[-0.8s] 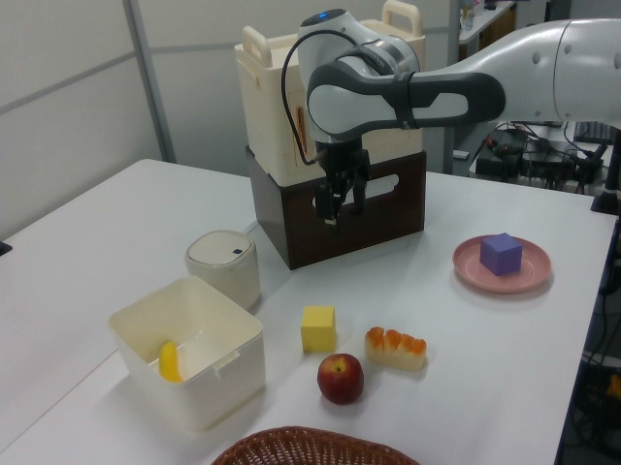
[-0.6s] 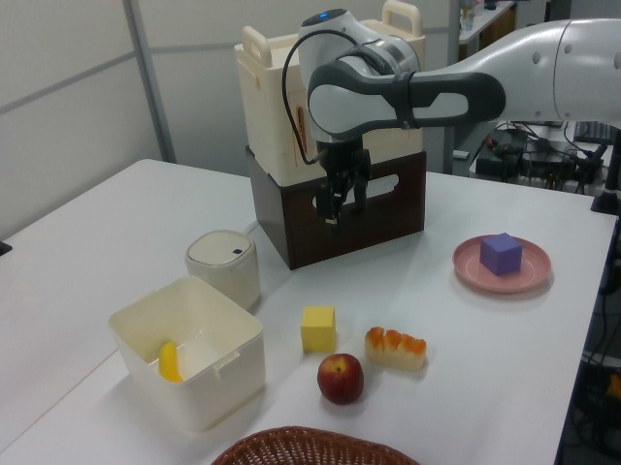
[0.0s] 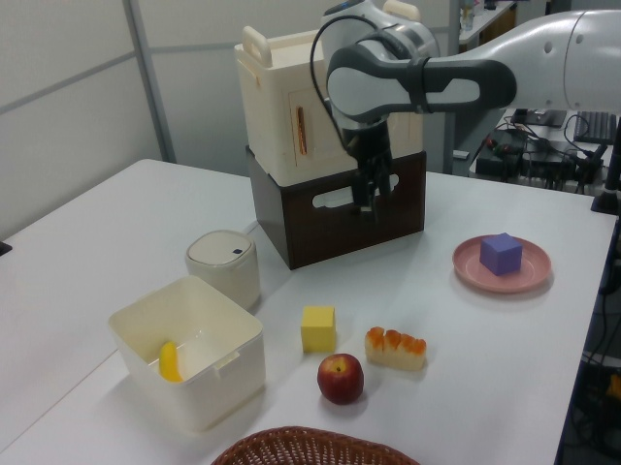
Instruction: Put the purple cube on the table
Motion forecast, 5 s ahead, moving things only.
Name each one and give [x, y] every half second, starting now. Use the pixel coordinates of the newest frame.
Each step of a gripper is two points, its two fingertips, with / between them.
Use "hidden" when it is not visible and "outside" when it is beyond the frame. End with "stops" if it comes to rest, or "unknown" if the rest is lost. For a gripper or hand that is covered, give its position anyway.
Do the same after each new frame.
purple cube: [501, 254] [501, 254] [501, 254] [501, 254] [501, 254] [501, 254] [500, 254] [492, 248] [458, 233] [410, 257] [370, 308]
gripper: [384, 195]/[370, 220] [428, 188]/[425, 211] [474, 199]/[480, 216] [487, 211]/[497, 228] [492, 217]/[505, 234] [500, 226]/[514, 241] [500, 237]/[513, 251] [497, 236]/[506, 245] [462, 219]/[471, 228] [415, 238]/[422, 252] [393, 233]/[401, 254]

